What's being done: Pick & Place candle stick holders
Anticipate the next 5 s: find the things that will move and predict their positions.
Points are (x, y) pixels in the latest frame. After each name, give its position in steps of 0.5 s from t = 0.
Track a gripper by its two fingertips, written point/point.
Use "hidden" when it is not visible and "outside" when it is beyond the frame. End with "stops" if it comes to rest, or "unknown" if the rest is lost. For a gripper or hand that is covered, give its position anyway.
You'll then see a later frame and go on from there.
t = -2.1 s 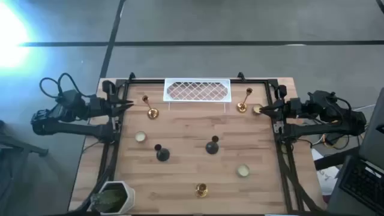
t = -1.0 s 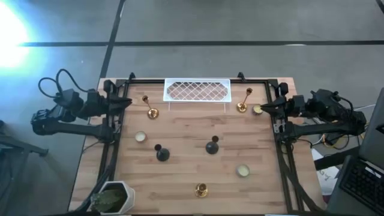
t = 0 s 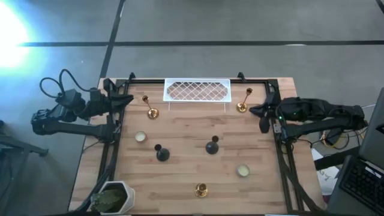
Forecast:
black candlestick holder: (213, 145) (213, 145) (213, 145) (213, 145) (213, 145) (214, 141) (219, 122) (221, 110) (223, 98) (224, 91) (225, 91)
robot's right gripper: (248, 111)/(249, 110) (233, 124)/(233, 123) (232, 137)/(232, 136) (224, 144)/(225, 142) (214, 148)/(216, 142) (210, 141)/(211, 141) (218, 114)/(219, 114) (216, 89)/(216, 89) (222, 82)/(222, 82) (222, 85)/(222, 85) (223, 86)/(223, 86)

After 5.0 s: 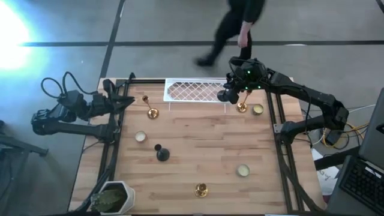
robot's right gripper: (223, 86)/(223, 86) (223, 86)/(223, 86) (223, 86)/(223, 86) (223, 86)/(223, 86) (223, 87)/(224, 85) (222, 89)/(225, 82) (236, 87)/(240, 79) (247, 101)/(252, 96) (244, 105)/(248, 101) (245, 100)/(249, 97) (244, 98)/(249, 96)

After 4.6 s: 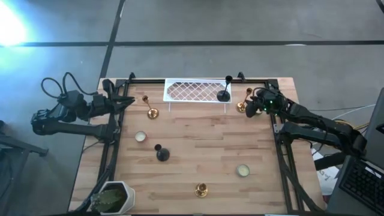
gold candlestick holder: (244, 101) (244, 101) (246, 93) (244, 75) (235, 65) (227, 66) (223, 68) (222, 70) (221, 73) (219, 75) (217, 76)
robot's right gripper: (245, 100)/(249, 98) (244, 97)/(248, 95) (246, 88)/(246, 88) (250, 67)/(250, 67) (235, 54)/(235, 54) (228, 62)/(228, 62) (224, 56)/(224, 56) (224, 64)/(224, 64) (221, 67)/(221, 67) (218, 69)/(218, 69) (216, 71)/(216, 71)

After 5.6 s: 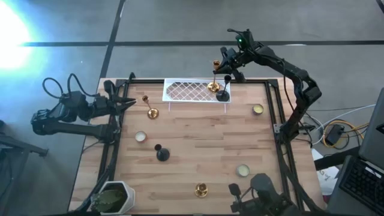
robot's left gripper: (142, 101)/(142, 102) (142, 101)/(142, 102) (142, 101)/(142, 102) (142, 101)/(142, 102) (142, 100)/(142, 101) (139, 95)/(140, 96) (141, 103)/(143, 105) (143, 109)/(147, 113) (144, 107)/(148, 110) (146, 104)/(150, 107) (148, 103)/(151, 105)
robot's right gripper: (214, 72)/(214, 72) (213, 72)/(213, 72) (214, 73)/(213, 71) (216, 75)/(214, 70) (228, 67)/(228, 60) (244, 68)/(246, 62) (252, 73)/(254, 68) (250, 76)/(252, 71) stops

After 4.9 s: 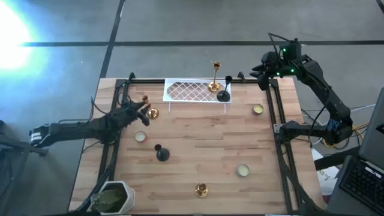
gold candlestick holder: (151, 108) (152, 106) (143, 86) (167, 81) (181, 79) (190, 77) (197, 76) stops
robot's left gripper: (148, 103)/(151, 105) (151, 102)/(151, 102) (146, 83)/(146, 83) (171, 76)/(171, 77) (183, 71)/(183, 71) (189, 70)/(189, 70) (196, 69)/(196, 69) (199, 69)/(199, 69) (200, 69)/(200, 69) (200, 69)/(200, 69) (196, 68)/(198, 71)

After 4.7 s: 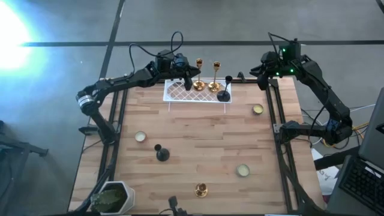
robot's left gripper: (199, 68)/(200, 70) (191, 67)/(193, 72) (167, 71)/(170, 78) (147, 89)/(148, 96) (149, 117)/(150, 123) (151, 140)/(151, 147) (157, 146)/(156, 152) (159, 144)/(158, 151) (155, 133)/(152, 142) (180, 154)/(175, 162) (189, 161)/(183, 168)

